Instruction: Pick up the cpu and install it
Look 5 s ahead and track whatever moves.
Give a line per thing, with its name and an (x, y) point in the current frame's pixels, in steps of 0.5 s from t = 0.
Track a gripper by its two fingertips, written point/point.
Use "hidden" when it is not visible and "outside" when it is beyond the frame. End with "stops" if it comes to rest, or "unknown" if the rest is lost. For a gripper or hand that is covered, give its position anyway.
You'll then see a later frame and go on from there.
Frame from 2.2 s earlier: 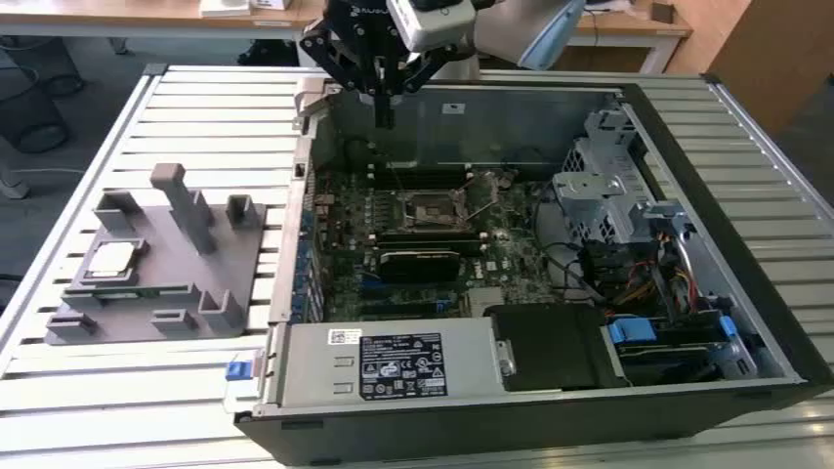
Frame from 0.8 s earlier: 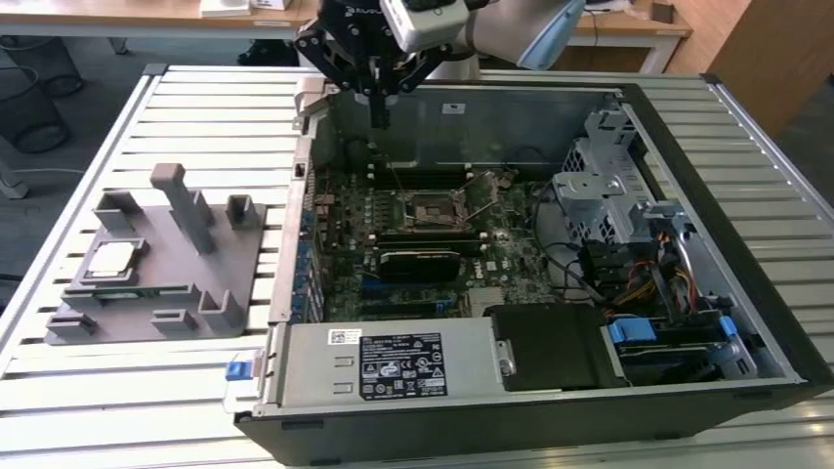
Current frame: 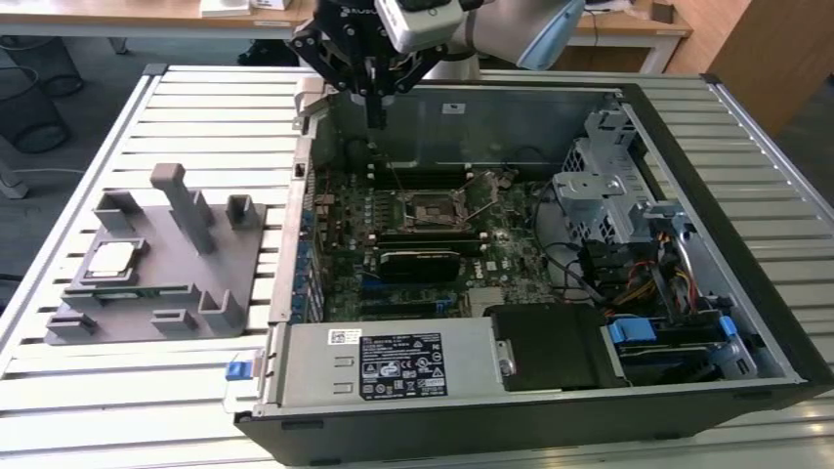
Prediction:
gripper: (377, 132)/(376, 132) (375, 132)/(375, 132) (374, 132)/(373, 132) (372, 132)/(372, 132) (371, 132)/(370, 132) (370, 133)/(369, 133) (368, 133)/(367, 133) (365, 133)/(364, 133) (362, 133)/(362, 133) stops

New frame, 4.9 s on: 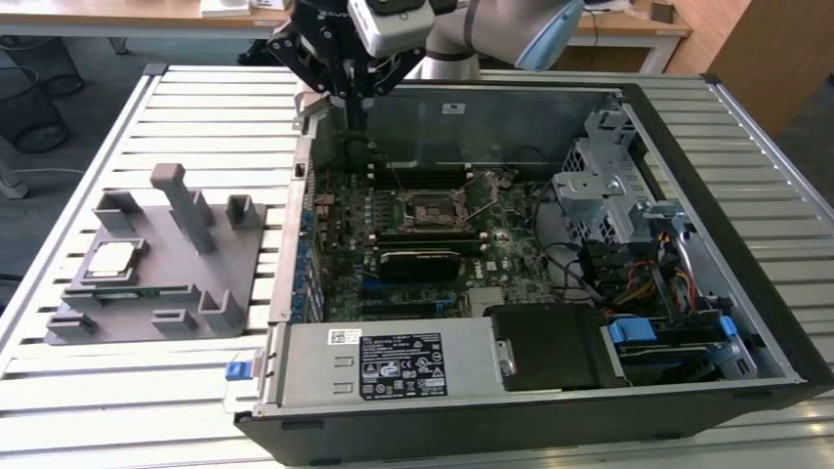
gripper: (358, 134)/(357, 134) (353, 134)/(352, 134) (346, 134)/(346, 134) (340, 135)/(339, 135) (334, 135)/(334, 135) (330, 135)/(329, 135) (326, 136)/(325, 136) (321, 136)/(321, 136) (317, 136)/(316, 136) stops

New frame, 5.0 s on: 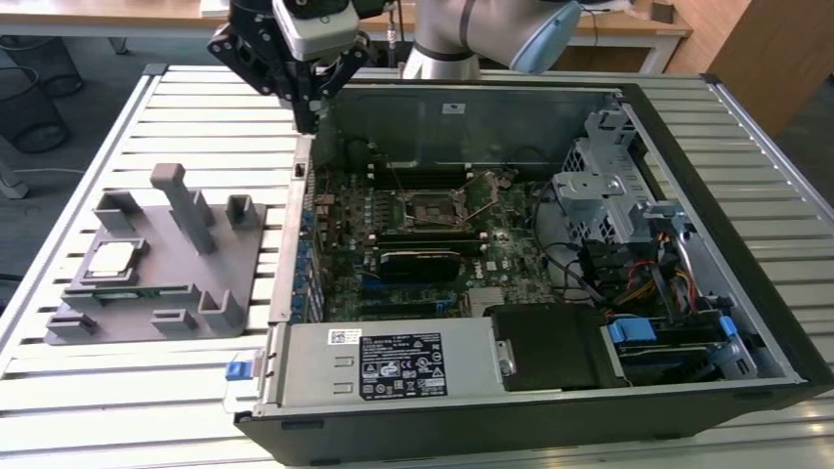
gripper: (311, 137)/(310, 137) (308, 137)/(307, 137) (305, 137)/(304, 137) (302, 137)/(301, 137) (299, 138)/(298, 138) (296, 138)/(295, 138) (293, 138)/(293, 138) (290, 138)/(290, 138) (287, 139)/(286, 139) (280, 139)/(280, 139) (272, 140)/(272, 140)

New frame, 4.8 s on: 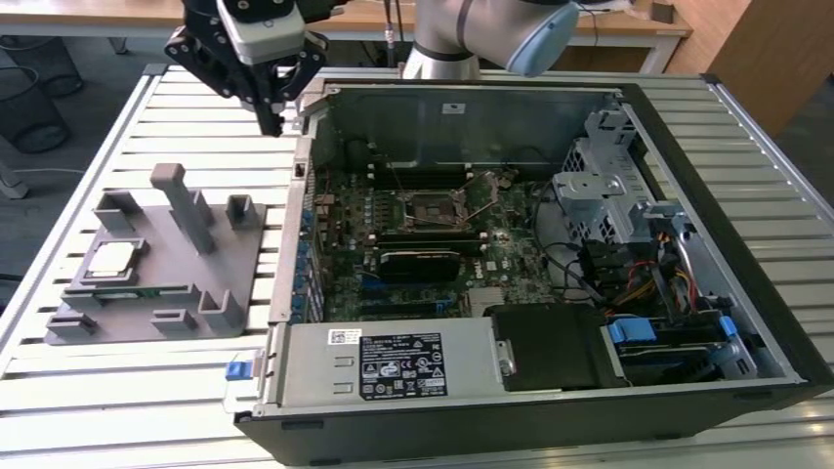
gripper: (276, 139)/(275, 139) (269, 140)/(268, 140) (264, 140)/(263, 140) (260, 141)/(260, 141) (256, 141)/(256, 141) (251, 142)/(251, 142) (243, 143)/(242, 143) (233, 146)/(233, 146) (226, 151)/(225, 151) (214, 153)/(213, 153) (203, 154)/(203, 154)

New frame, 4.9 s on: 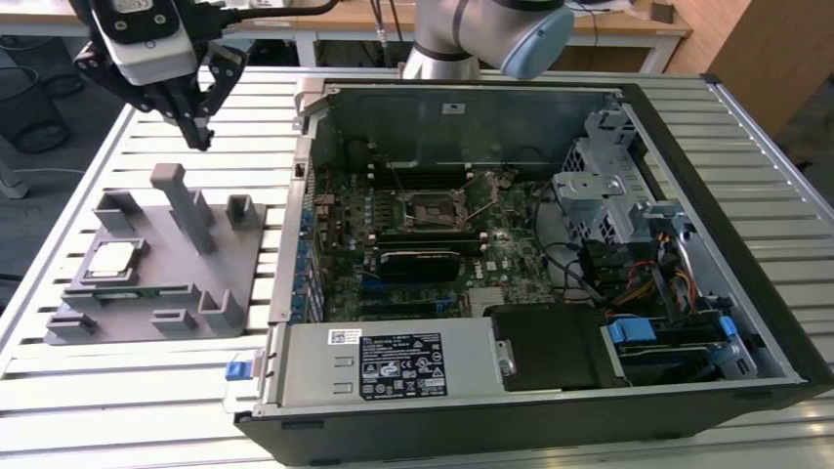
gripper: (205, 154)/(205, 154) (194, 154)/(194, 154) (185, 155)/(184, 155) (177, 155)/(177, 155) (171, 156)/(171, 156) (165, 156)/(164, 156) (156, 157)/(155, 157) (148, 157)/(147, 157) (140, 158)/(139, 158) (131, 159)/(131, 159) (123, 160)/(122, 160)

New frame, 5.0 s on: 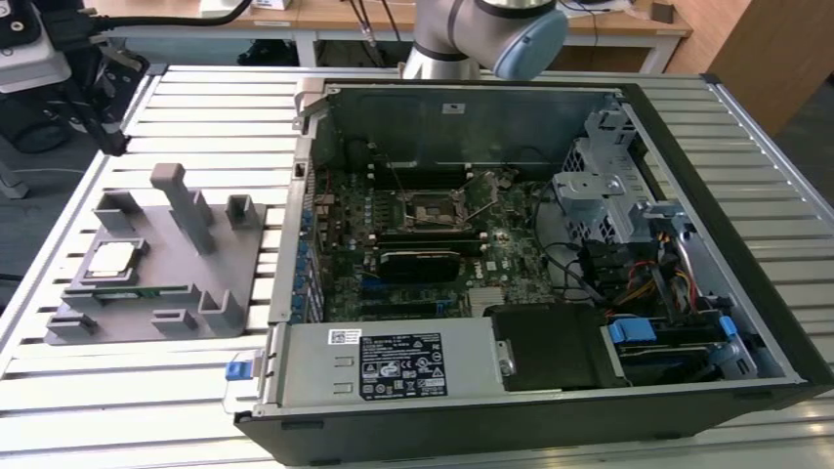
gripper: (123, 160)/(122, 160) (111, 161)/(111, 161) (94, 163)/(94, 163) (72, 165)/(71, 165) (62, 164)/(61, 164) (55, 164)/(54, 164) (50, 164)/(50, 164) (47, 164)/(46, 164) stops

